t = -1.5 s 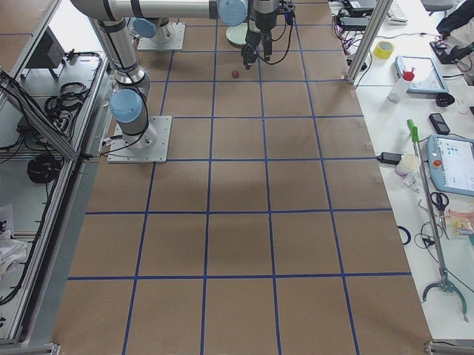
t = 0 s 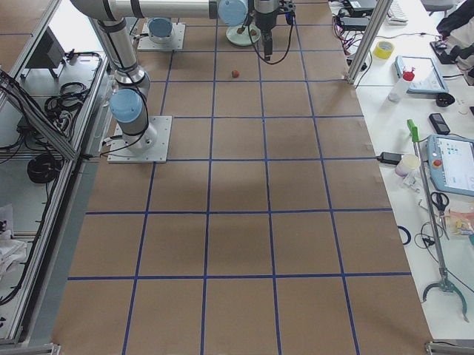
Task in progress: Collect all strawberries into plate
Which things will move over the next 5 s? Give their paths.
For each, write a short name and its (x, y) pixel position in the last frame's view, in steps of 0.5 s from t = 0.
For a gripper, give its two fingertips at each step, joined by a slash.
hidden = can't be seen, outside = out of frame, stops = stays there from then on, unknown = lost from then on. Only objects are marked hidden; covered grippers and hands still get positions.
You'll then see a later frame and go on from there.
red strawberry: (235, 74) (235, 74) (235, 74) (235, 74) hidden hidden hidden hidden hidden (254, 34) (254, 34)
robot's left gripper: (239, 26)/(241, 32) (243, 31)/(248, 38) (240, 57)/(245, 64) (234, 69)/(240, 76) (234, 74)/(237, 78) (244, 64)/(247, 67) (247, 37)/(249, 40) (241, 31)/(242, 34) (246, 21)/(248, 29) outside/(255, 8) outside

